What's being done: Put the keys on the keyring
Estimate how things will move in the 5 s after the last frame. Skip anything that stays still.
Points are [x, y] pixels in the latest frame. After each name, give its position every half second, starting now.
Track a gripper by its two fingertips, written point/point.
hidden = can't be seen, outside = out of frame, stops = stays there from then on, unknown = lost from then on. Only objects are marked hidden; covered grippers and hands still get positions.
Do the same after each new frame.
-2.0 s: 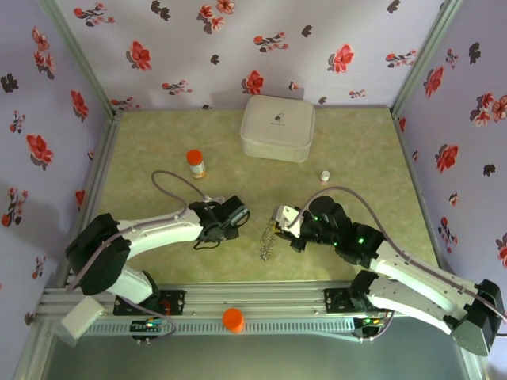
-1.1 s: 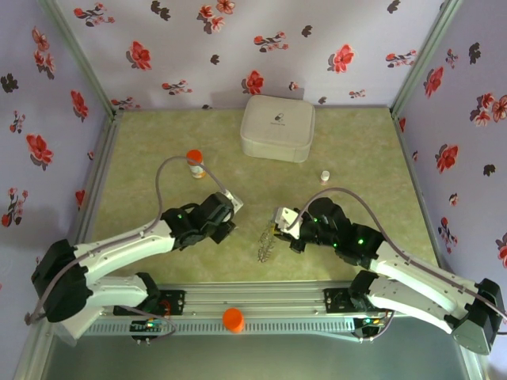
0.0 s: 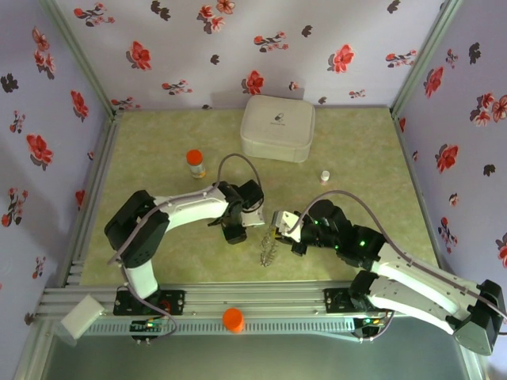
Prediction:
robot's left gripper: [233, 227]/[237, 238] [232, 228]/[234, 236] [229, 229]/[232, 236] [229, 231]/[229, 231] [232, 219]/[232, 219] [225, 223]/[231, 226] [227, 227]/[233, 233] [225, 231]/[230, 237] [225, 233]/[229, 237] [224, 230]/[224, 230] [231, 209]/[231, 209]

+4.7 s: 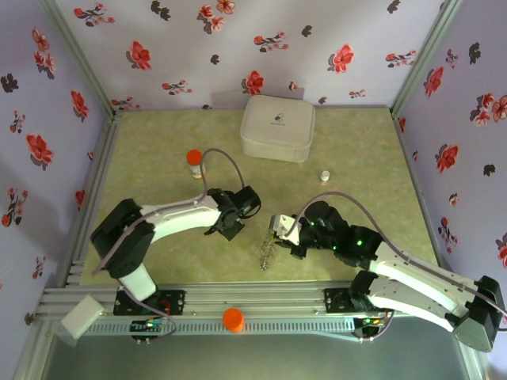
large metal keyring with small rings: [267, 249] [261, 247] [255, 246] [251, 235] [256, 226] [262, 228] [260, 231] [261, 232] stops
key with green tag: hidden hidden [240, 187] [244, 191] [245, 202] [239, 210] [227, 206] [222, 206] [226, 212] [230, 219] [231, 220]
robot's left gripper: [225, 225]/[225, 225] [229, 198]/[230, 198] [234, 183]/[234, 183] [240, 184]/[240, 184] [245, 196]/[245, 196] [242, 213]/[242, 213] [217, 208]/[218, 208] [215, 203]/[216, 203] [218, 235]/[225, 222] [201, 211]/[217, 205] [213, 203]/[223, 216]
robot's right gripper: [273, 236]/[273, 236] [268, 239]/[268, 239] [259, 236]/[259, 235] [255, 222]/[255, 222] [256, 215]/[256, 215] [264, 214]/[264, 214] [265, 215]/[265, 215] [266, 215]/[266, 215] [266, 218]/[266, 217] stops

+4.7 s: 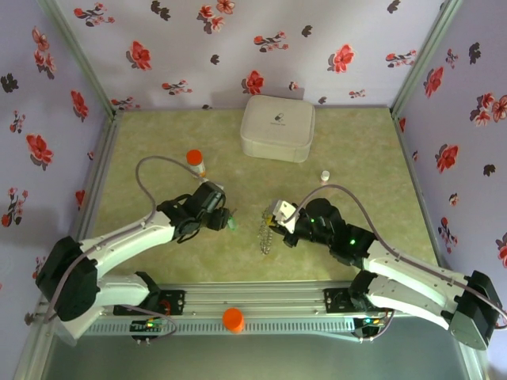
large metal keyring with small rings: [266, 231] [265, 230] [263, 233] [263, 235] [267, 235] [266, 234] [265, 236] [256, 238] [243, 234] [236, 231] [235, 235]
robot's left gripper: [207, 210]/[223, 214] [216, 208]/[221, 222] [224, 214]/[224, 227] [227, 215]/[226, 225] [226, 215]/[226, 220] [225, 216]/[225, 216] [222, 203]/[222, 203] [217, 212]/[217, 213] [224, 220]/[224, 221] [228, 225]/[228, 225] [225, 227]/[226, 228]
robot's right gripper: [268, 220]/[268, 219] [270, 219]/[270, 219] [271, 221]/[271, 221] [271, 222]/[271, 222] [271, 222]/[271, 222] [271, 222]/[271, 222] [271, 223]/[271, 223] [259, 227]/[259, 227] [244, 219]/[244, 219] [238, 220]/[238, 219] [237, 222]/[237, 221]

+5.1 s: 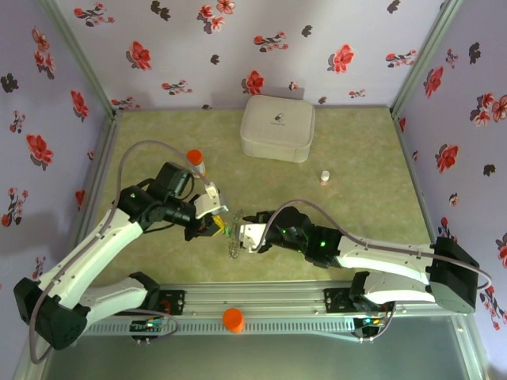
key with green tag: [227, 230] [220, 223] [228, 225] [233, 227] [234, 228] [235, 229] [236, 229] [237, 228] [237, 226] [238, 224] [242, 225]
robot's left gripper: [223, 227]/[223, 228] [216, 220]/[216, 221] [224, 221]/[224, 221] [229, 223]/[229, 224] [230, 224]/[230, 224] [231, 225]/[231, 225] [230, 224]/[230, 224] [230, 223]/[230, 224] [228, 222]/[228, 222] [223, 218]/[222, 230] [224, 207]/[226, 220]

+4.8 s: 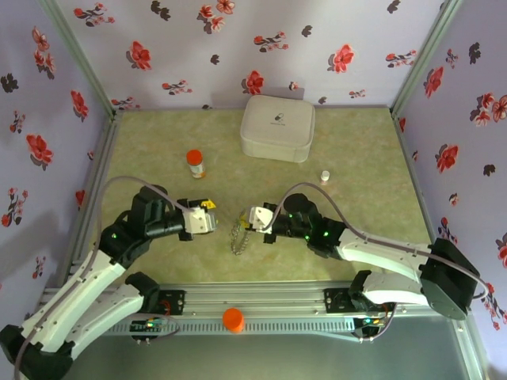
large metal keyring with small rings: [240, 234] [241, 242] [237, 241] [236, 241] [235, 241] [235, 237] [234, 237] [234, 238] [233, 239] [234, 231] [228, 188]
robot's left gripper: [215, 207]/[217, 220] [231, 215]/[231, 228] [236, 222]/[235, 233] [236, 224]/[235, 230] [235, 225]/[235, 227] [234, 224]/[234, 224] [234, 224]/[234, 224] [233, 224]/[233, 224] [233, 225]/[233, 226] [229, 217]/[229, 217] [219, 178]/[220, 178]
robot's right gripper: [242, 220]/[242, 220] [244, 228]/[244, 228] [241, 228]/[241, 228] [240, 228]/[240, 228] [237, 228]/[237, 227] [240, 225]/[241, 221] [240, 227]/[240, 221] [238, 224]/[238, 224] [237, 226]/[237, 225] [242, 219]/[243, 212] [224, 231]/[226, 222]

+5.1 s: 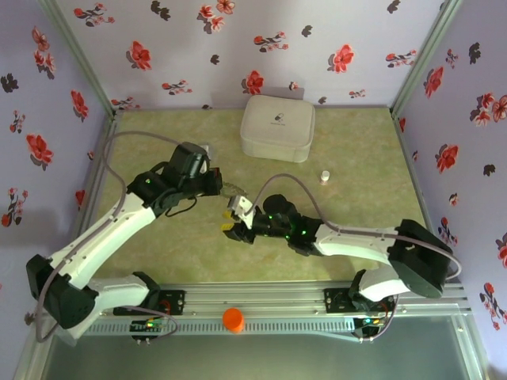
large metal keyring with small rings: [230, 190] [219, 206] [221, 207] [222, 207] [224, 207] [224, 207] [223, 208] [223, 208] [224, 212] [225, 215] [227, 218]
key with green tag: hidden [217, 210] [217, 211] [217, 211] [217, 212] [218, 212] [219, 211] [220, 211] [223, 215] [227, 220] [230, 224]
robot's left gripper: [219, 180]/[220, 180] [220, 194]/[220, 194] [219, 197]/[219, 196] [218, 196]/[218, 195] [219, 195]/[220, 195] [222, 197]/[222, 196] [223, 197]/[224, 197] [223, 197]/[224, 197] [223, 202]/[223, 201] [223, 202]/[224, 202] [223, 206]/[223, 206]
robot's right gripper: [221, 226]/[224, 216] [222, 211]/[231, 200] [225, 209]/[228, 205] [227, 210]/[227, 209] [224, 215]/[230, 206] [223, 213]/[229, 203] [225, 212]/[227, 207] [226, 210]/[226, 210] [229, 212]/[229, 212] [230, 214]/[235, 208] [235, 220]/[238, 213]

